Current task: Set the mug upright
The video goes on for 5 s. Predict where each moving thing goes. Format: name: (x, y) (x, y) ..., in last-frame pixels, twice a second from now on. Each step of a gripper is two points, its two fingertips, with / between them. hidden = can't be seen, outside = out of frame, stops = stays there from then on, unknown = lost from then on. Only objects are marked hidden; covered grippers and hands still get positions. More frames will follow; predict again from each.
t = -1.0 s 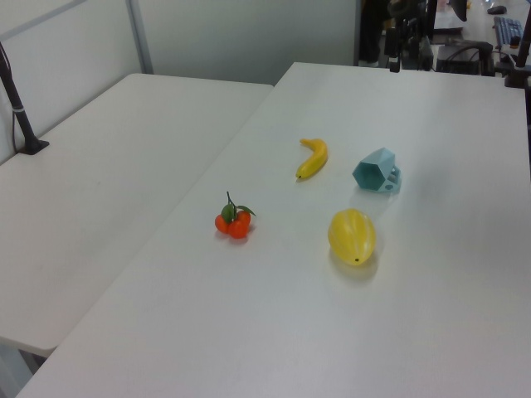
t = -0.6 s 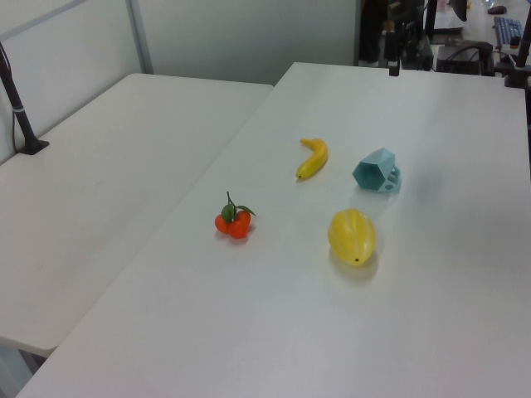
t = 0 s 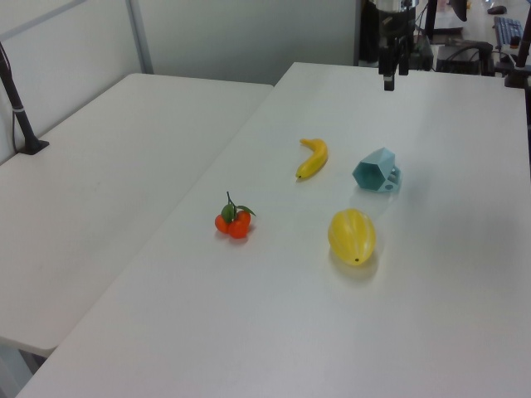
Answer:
teal faceted mug: (377, 171) (377, 171) (377, 171) (379, 169) (378, 162) (371, 153) (371, 146) (367, 144) (361, 152) (361, 159) (361, 159)
gripper: (407, 78)/(394, 92) (395, 114)/(388, 138) (391, 135)/(389, 167) (386, 145)/(383, 170) (384, 146)/(383, 153) (379, 134)/(379, 136) (381, 129)/(381, 130) (380, 127)/(379, 127) (371, 137)/(370, 138) (374, 133)/(366, 141) (391, 105)/(377, 118)

